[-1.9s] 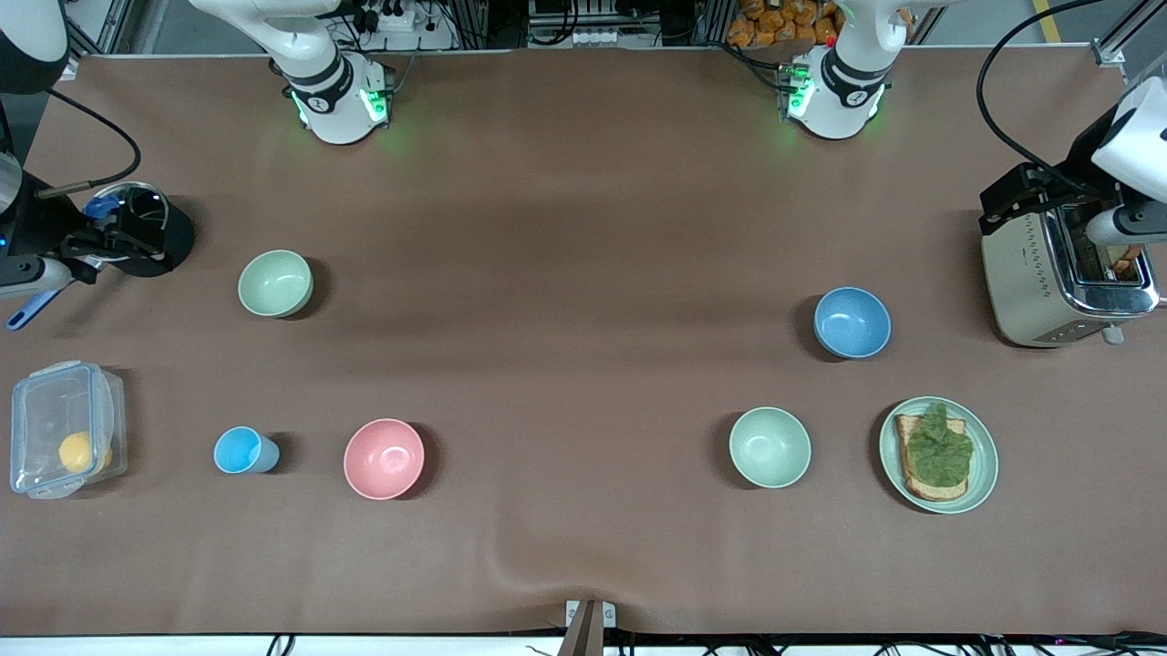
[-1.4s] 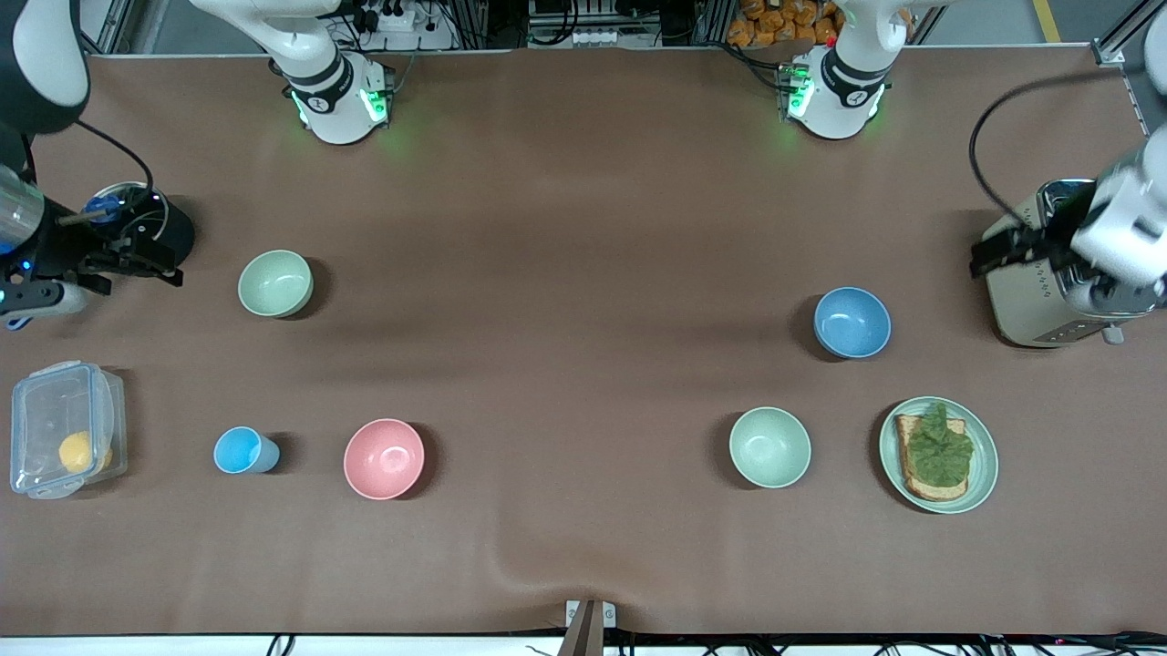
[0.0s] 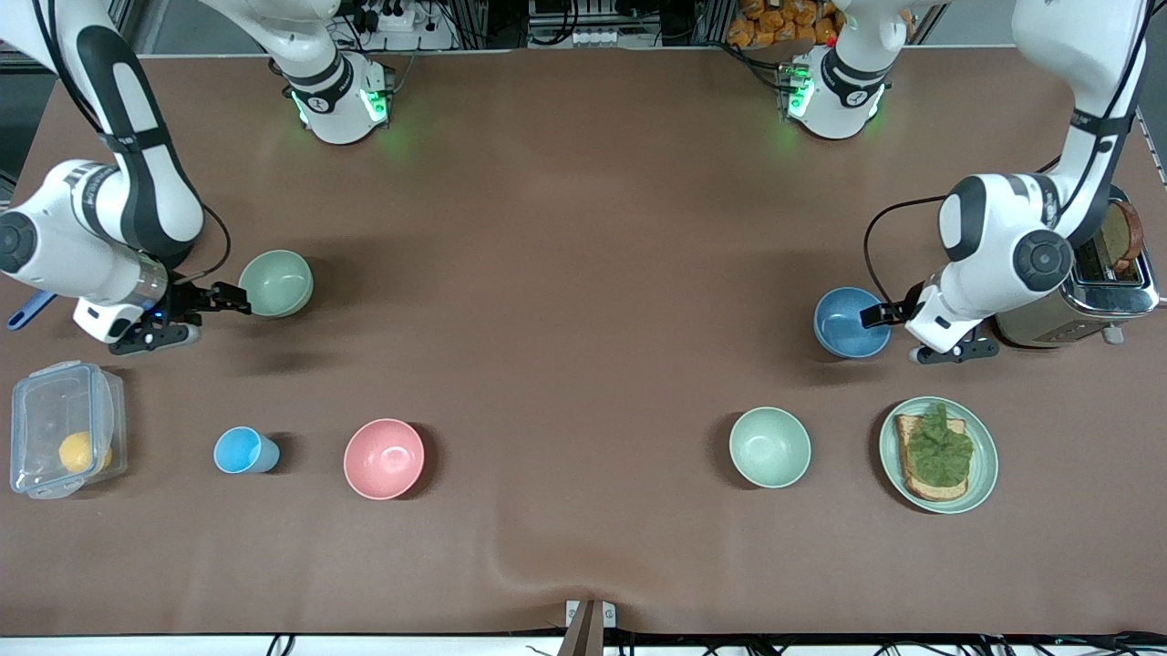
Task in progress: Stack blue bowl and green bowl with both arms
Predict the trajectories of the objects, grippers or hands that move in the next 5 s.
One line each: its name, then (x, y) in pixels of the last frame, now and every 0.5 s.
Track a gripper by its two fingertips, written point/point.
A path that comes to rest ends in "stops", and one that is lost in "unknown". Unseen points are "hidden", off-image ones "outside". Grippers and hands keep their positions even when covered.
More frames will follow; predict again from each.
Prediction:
green bowl: (275, 282) (275, 282) (275, 282) (287, 297) (325, 311) (420, 314) (513, 306) (577, 297) (591, 293) stops
blue bowl: (852, 323) (848, 323) (844, 324) (848, 346) (854, 361) (859, 364) (857, 361) (851, 355) (822, 349) (787, 340) (735, 320)
robot's left gripper: (867, 324)/(914, 318) (860, 328)/(900, 323) (867, 330)/(880, 329) (877, 347)/(879, 346) (886, 362)/(889, 362) (893, 364)/(896, 364) (895, 364)/(898, 364) (889, 357)/(892, 357) (863, 353)/(865, 353) (823, 339)/(826, 339) (772, 318)/(775, 317)
robot's right gripper: (201, 320)/(247, 310) (229, 314)/(263, 304) (248, 306)/(262, 302) (260, 307)/(262, 306) (290, 318)/(292, 317) (387, 310)/(389, 311) (504, 295)/(506, 296) (550, 289)/(552, 290) (559, 287)/(566, 291) (550, 284)/(581, 304) (532, 296)/(555, 333)

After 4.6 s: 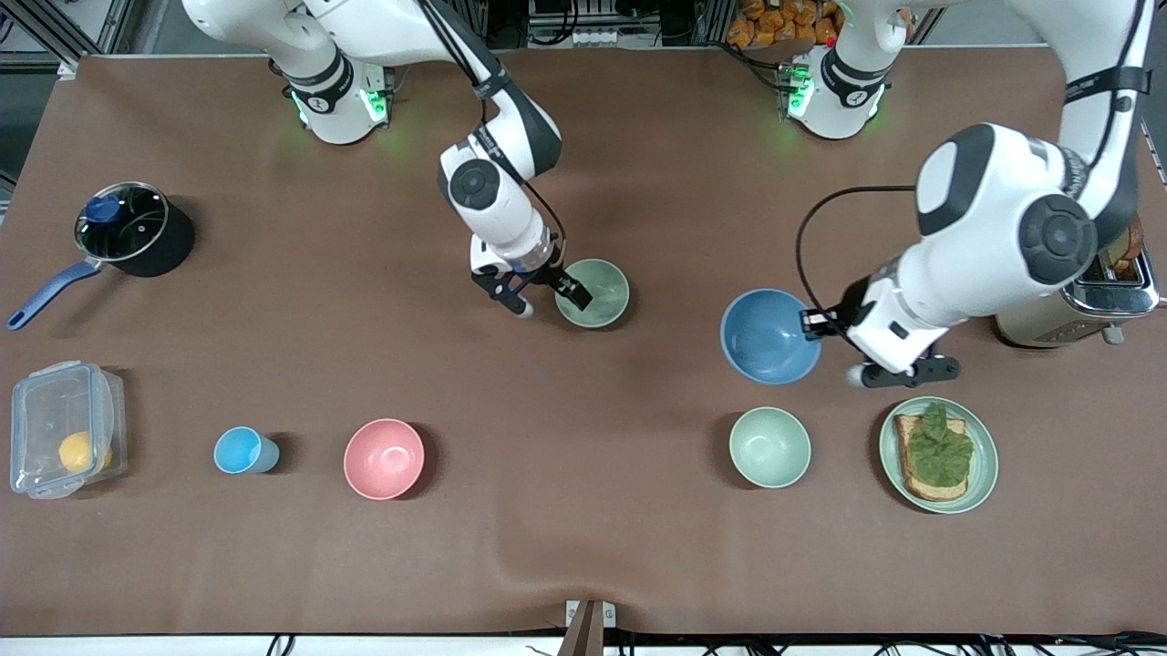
blue bowl: (771, 335) (725, 316) (681, 294) (645, 282) (608, 274) (596, 281) (592, 289) stops
robot's left gripper: (809, 335)/(812, 334) (762, 313)/(765, 312) (718, 287)/(721, 287) (685, 274)/(687, 273) (640, 265)/(643, 264) (627, 276)/(629, 275) (626, 282)/(629, 281) (620, 283)/(622, 282) (621, 286)/(623, 286) (615, 289)/(627, 285) (619, 320)/(663, 305)
robot's right gripper: (549, 282)/(582, 307) (531, 299)/(549, 339) (540, 301)/(549, 344) stops

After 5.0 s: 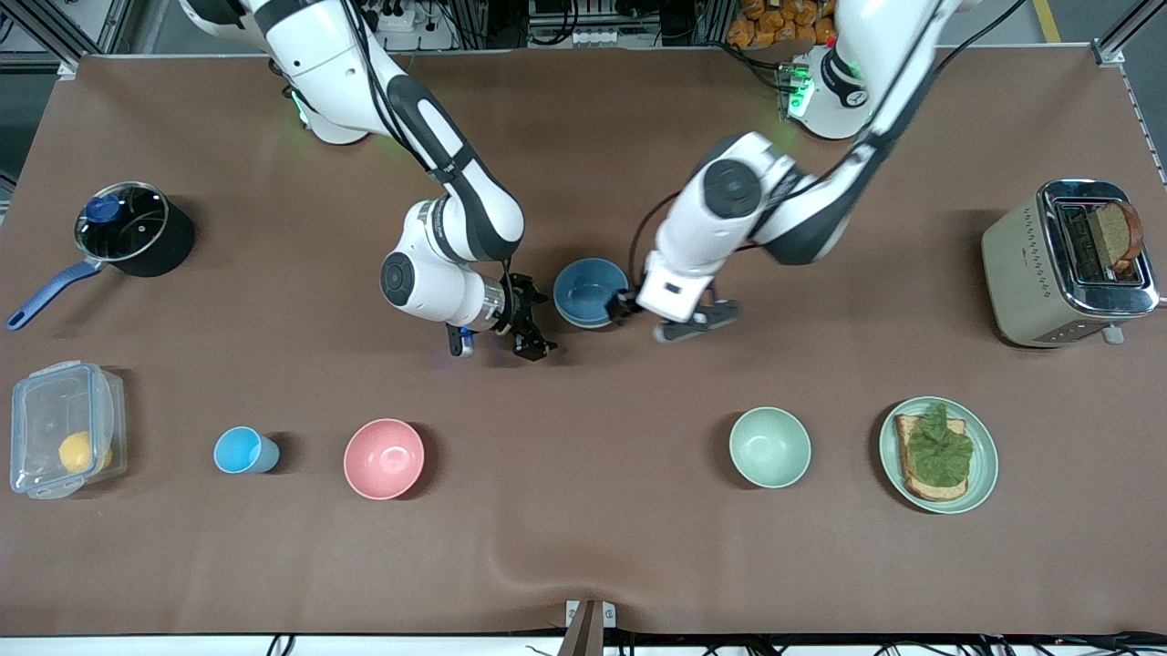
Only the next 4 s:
robot's left gripper: (619, 320)/(663, 305) (718, 340)/(771, 314) (797, 338)/(854, 308) (849, 314)/(912, 289) (921, 288)/(990, 270) (948, 274)/(1021, 262) (957, 268)/(1030, 255) (966, 258)/(1040, 245) (981, 251)/(1055, 237)
robot's right gripper: (545, 301)/(553, 345) (537, 309)/(547, 352) (506, 323)/(518, 365) (429, 325)/(448, 366) (330, 321)/(358, 356) (202, 320)/(240, 342) (143, 294)/(192, 309) (131, 279)/(190, 291) (131, 281)/(196, 291)

